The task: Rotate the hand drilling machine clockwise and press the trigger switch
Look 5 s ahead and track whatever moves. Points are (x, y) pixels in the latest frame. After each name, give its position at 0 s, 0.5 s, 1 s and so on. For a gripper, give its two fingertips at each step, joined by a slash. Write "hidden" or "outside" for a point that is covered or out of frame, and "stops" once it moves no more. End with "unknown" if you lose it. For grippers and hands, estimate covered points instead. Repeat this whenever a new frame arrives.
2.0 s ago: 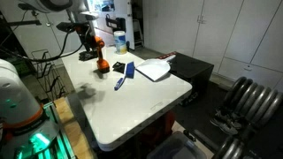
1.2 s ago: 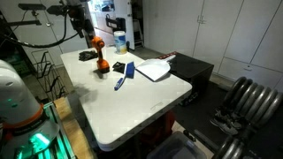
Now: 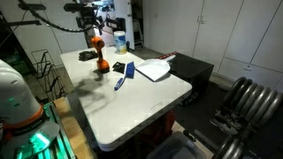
gripper: (101, 35)/(88, 35) (103, 36)/(90, 36) (103, 36)/(89, 37) (102, 38)/(88, 40) (101, 40)/(90, 41) (99, 41)/(94, 41) (102, 40)/(89, 41) (103, 43)/(93, 44) (103, 44)/(95, 44) (101, 44)/(95, 43) (100, 44)/(96, 43)

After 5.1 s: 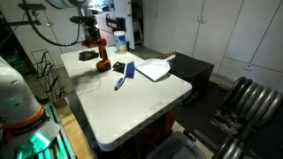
gripper: (100, 44)/(96, 43) (100, 44)/(97, 43) (99, 44)/(98, 43) (99, 44)/(100, 42) (98, 44)/(102, 41) (98, 43)/(104, 41) (96, 43)/(105, 40) (95, 39)/(105, 35) (89, 34)/(99, 32) (90, 34)/(97, 32) (88, 36)/(95, 35)

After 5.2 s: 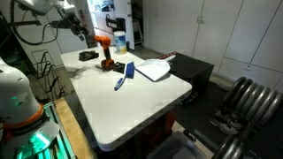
gripper: (84, 40)/(90, 39) (84, 49)/(89, 49) (89, 50)/(93, 51) (93, 49)/(96, 51) (100, 53)/(101, 54) (100, 52)/(100, 53) (102, 51)/(99, 53) (102, 52)/(99, 55) (105, 52)/(101, 54) (108, 52)/(103, 54) (108, 52)/(103, 53)

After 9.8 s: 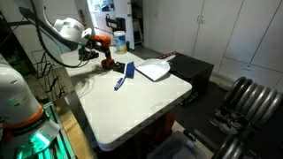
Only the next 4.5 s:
gripper: (110, 53)/(107, 53) (110, 53)/(107, 53) (110, 54)/(105, 54) (108, 57)/(103, 56) (101, 60)/(98, 59) (91, 53)/(88, 54) (85, 44)/(82, 47) (82, 36)/(79, 41) (80, 27)/(77, 32) (80, 27)/(78, 31)

